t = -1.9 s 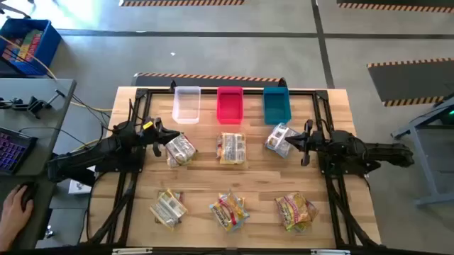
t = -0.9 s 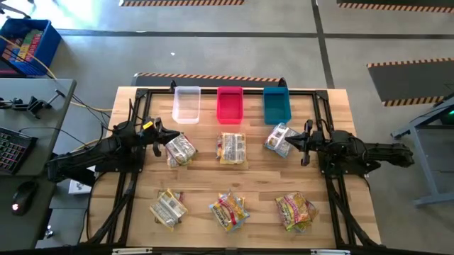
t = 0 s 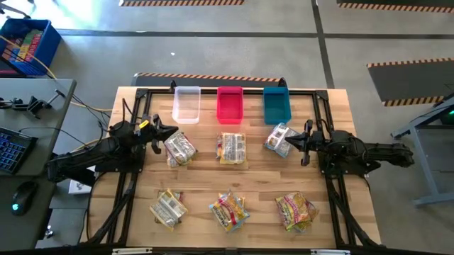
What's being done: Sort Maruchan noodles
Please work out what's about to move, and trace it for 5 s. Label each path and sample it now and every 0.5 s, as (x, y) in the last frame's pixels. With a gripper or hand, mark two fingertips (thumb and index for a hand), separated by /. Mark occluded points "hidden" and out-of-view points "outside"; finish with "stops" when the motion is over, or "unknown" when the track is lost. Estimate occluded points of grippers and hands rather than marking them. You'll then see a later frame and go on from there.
red and silver noodle packet: (181, 149) (181, 149) (181, 149) (181, 148) (180, 146) (180, 146) (181, 145) (179, 143) (187, 153) (195, 158) (201, 161)
robot's left gripper: (178, 128)/(178, 128) (183, 136)/(183, 136) (186, 142)/(186, 146) (181, 148)/(183, 156) (181, 154)/(183, 162) (181, 157)/(181, 158) (179, 154)/(179, 154) (178, 145)/(178, 145) (183, 139)/(183, 139) (187, 145)/(188, 146) (195, 145)/(197, 152)

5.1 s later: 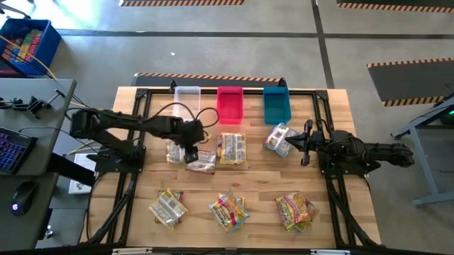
red and silver noodle packet: (202, 161) (202, 164) (203, 165) (203, 164) (204, 160) (207, 154) (211, 157) (214, 157) (218, 157) stops
robot's left gripper: (196, 143)/(197, 150) (198, 149)/(198, 157) (197, 156)/(197, 157) (199, 155)/(199, 155) (202, 150)/(202, 150) (204, 151)/(204, 151) (209, 153)/(209, 153) (213, 154)/(213, 154) (216, 153)/(216, 153) stops
robot's right gripper: (285, 139)/(285, 139) (285, 139)/(285, 139) (285, 139)/(285, 139) (285, 139)/(285, 139) (285, 139)/(285, 139) (285, 139)/(285, 139) (287, 133)/(287, 133) (276, 140)/(276, 137) (261, 147)/(262, 138) (239, 157)/(239, 147) (226, 161)/(224, 151)

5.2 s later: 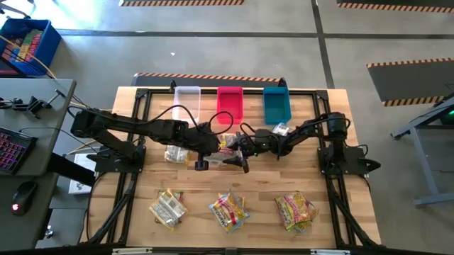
red and silver noodle packet: (219, 155) (213, 163) (214, 164) (213, 165) hidden (210, 167) (211, 166) (213, 163) (214, 159) (233, 132) (253, 106)
robot's left gripper: (217, 150)/(217, 150) (214, 141)/(214, 141) (214, 160)/(215, 165) (220, 164)/(223, 172) (215, 168)/(215, 169) (212, 170)/(212, 170) (214, 166)/(214, 166) (216, 162)/(216, 162) (215, 155)/(215, 155) (203, 145)/(203, 146) (202, 142)/(202, 142)
robot's right gripper: (223, 161)/(221, 152) (222, 157)/(222, 155) (231, 152)/(231, 151) (241, 149)/(241, 148) (241, 150)/(241, 149) (238, 160)/(238, 157) (225, 172)/(222, 159) (220, 172)/(214, 159) (218, 166)/(216, 160) (220, 158)/(218, 154) (245, 117)/(245, 113)

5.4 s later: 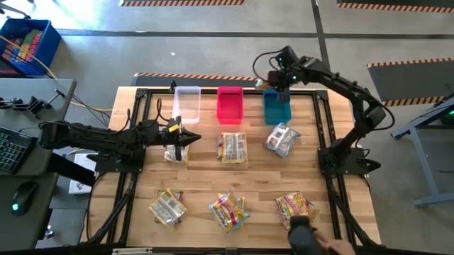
hand on the right: (321, 244)/(314, 232) (321, 241)/(315, 228) (321, 239)/(317, 225) stops
robot's right gripper: (275, 88)/(275, 84) (279, 92)/(279, 88) (279, 94)/(280, 91) (282, 90)/(282, 86) (282, 91)/(282, 87) (280, 92)/(281, 89) (278, 88)/(279, 84) (280, 91)/(281, 88) stops

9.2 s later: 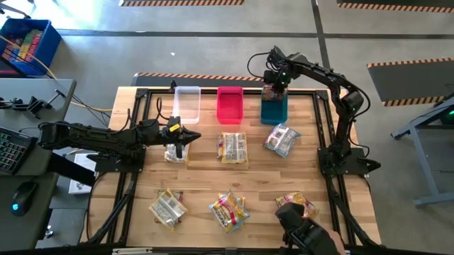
robot's left gripper: (201, 135)/(201, 135) (201, 136)/(201, 136) (202, 135)/(202, 135) (209, 135)/(209, 135) (210, 135)/(210, 135) (210, 135)/(210, 135) (208, 135)/(208, 135) (205, 133)/(205, 133) (202, 128)/(202, 128) (209, 138)/(209, 138) (219, 151)/(220, 155)
robot's right gripper: (273, 93)/(274, 89) (274, 92)/(276, 85) (272, 85)/(272, 85) (260, 97)/(260, 97) (258, 103)/(258, 103) (255, 110)/(255, 110) (254, 105)/(254, 105) (254, 100)/(254, 100) (253, 97)/(253, 97) (249, 108)/(249, 108) (247, 114)/(247, 114)

